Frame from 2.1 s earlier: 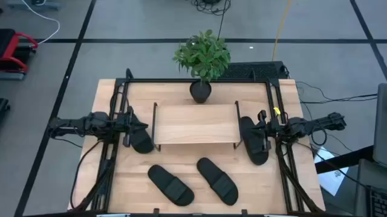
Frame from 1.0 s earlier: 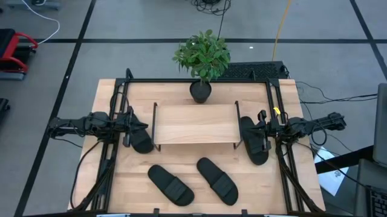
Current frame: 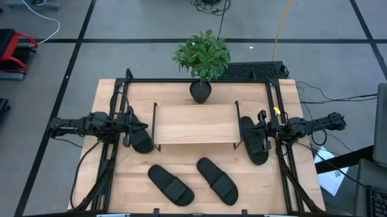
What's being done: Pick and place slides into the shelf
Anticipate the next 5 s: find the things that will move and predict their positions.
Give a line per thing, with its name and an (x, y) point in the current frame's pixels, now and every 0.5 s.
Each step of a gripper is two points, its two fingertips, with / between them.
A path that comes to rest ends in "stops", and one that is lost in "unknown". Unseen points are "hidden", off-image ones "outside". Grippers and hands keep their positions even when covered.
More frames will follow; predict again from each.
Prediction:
robot's left gripper: (148, 125)/(148, 126) (148, 125)/(148, 126) (148, 125)/(148, 126) (147, 123)/(147, 124) (135, 105)/(136, 106) (132, 117)/(132, 118) (135, 123)/(138, 125) (135, 125)/(142, 132) (135, 124)/(142, 132) (133, 118)/(139, 125) (135, 124)/(140, 128)

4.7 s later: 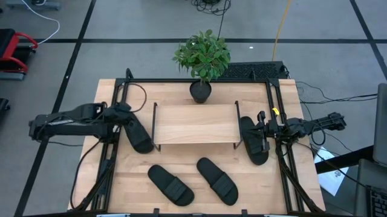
black slide sandal: (137, 132) (137, 132) (137, 132) (138, 133) (131, 125) (130, 112) (153, 109) (175, 108) (175, 118) (173, 122) (172, 124)
robot's left gripper: (132, 117)/(138, 122) (135, 127)/(141, 131) (134, 129)/(142, 135) (135, 135)/(139, 139) (131, 129)/(132, 129) (128, 114)/(128, 114) (143, 100)/(143, 100) (173, 121)/(173, 121) (172, 127)/(172, 127) (169, 129)/(169, 129) (169, 131)/(169, 131)

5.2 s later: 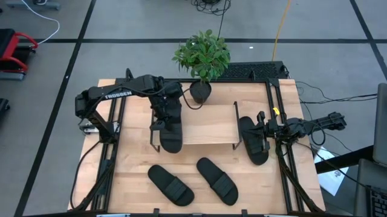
robot's left gripper: (169, 129)/(169, 129) (170, 126)/(169, 128) (171, 122)/(168, 129) (171, 110)/(168, 120) (160, 103)/(160, 103) (159, 107)/(159, 107) (154, 123)/(154, 123) (150, 137)/(150, 137) (150, 141)/(150, 141) (149, 143)/(149, 144) (151, 139)/(151, 139)
robot's right gripper: (244, 130)/(244, 130) (244, 130)/(244, 130) (244, 130)/(244, 130) (244, 130)/(244, 130) (244, 131)/(244, 131) (244, 131)/(244, 131) (244, 131)/(244, 131) (244, 131)/(244, 131) (244, 131)/(244, 131) (246, 128)/(246, 128) (255, 111)/(255, 111)

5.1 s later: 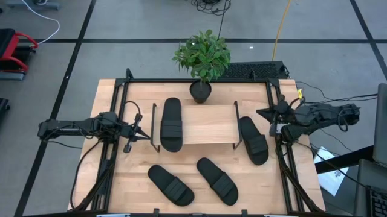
black slide sandal: (254, 140) (254, 140) (254, 140) (254, 140) (254, 140) (254, 140) (254, 140) (254, 140) (259, 140) (261, 122) (260, 106)
robot's right gripper: (256, 111)/(256, 111) (258, 124)/(258, 124) (254, 129)/(254, 129) (259, 127)/(259, 127) (257, 131)/(257, 128) (256, 136)/(254, 129) (256, 141)/(255, 134) (258, 144)/(256, 139) (264, 140)/(264, 140) (266, 127)/(266, 127) (261, 118)/(261, 118)

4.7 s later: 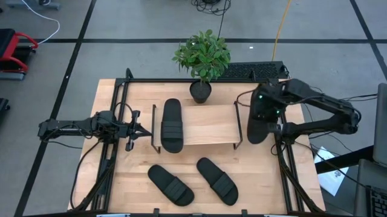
black slide sandal: (260, 115) (260, 100) (254, 93) (244, 97) (229, 120) (223, 125) stops
robot's right gripper: (262, 123)/(262, 123) (263, 108)/(263, 108) (260, 96)/(260, 96) (246, 110)/(246, 110) (230, 128)/(230, 128) (226, 126)/(226, 126) (225, 125)/(224, 124) (221, 125)/(220, 120) (224, 118)/(223, 111) (236, 123)/(236, 123) (237, 131)/(237, 131)

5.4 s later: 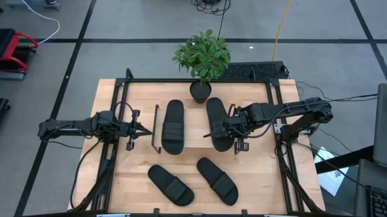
robot's left gripper: (152, 133)/(152, 134) (152, 133)/(152, 134) (152, 133)/(152, 134) (152, 130)/(151, 132) (148, 131)/(148, 132) (149, 129)/(149, 130) (149, 130)/(149, 131) (150, 130)/(150, 131) (150, 130)/(150, 131) (150, 130)/(150, 131) (146, 137)/(145, 139)
robot's right gripper: (236, 133)/(236, 133) (233, 136)/(233, 136) (235, 135)/(235, 135) (233, 144)/(233, 144) (233, 163)/(233, 163) (236, 159)/(236, 159) (235, 154)/(235, 154) (236, 152)/(236, 152) (236, 151)/(236, 151) (235, 150)/(235, 150) (236, 167)/(236, 167)

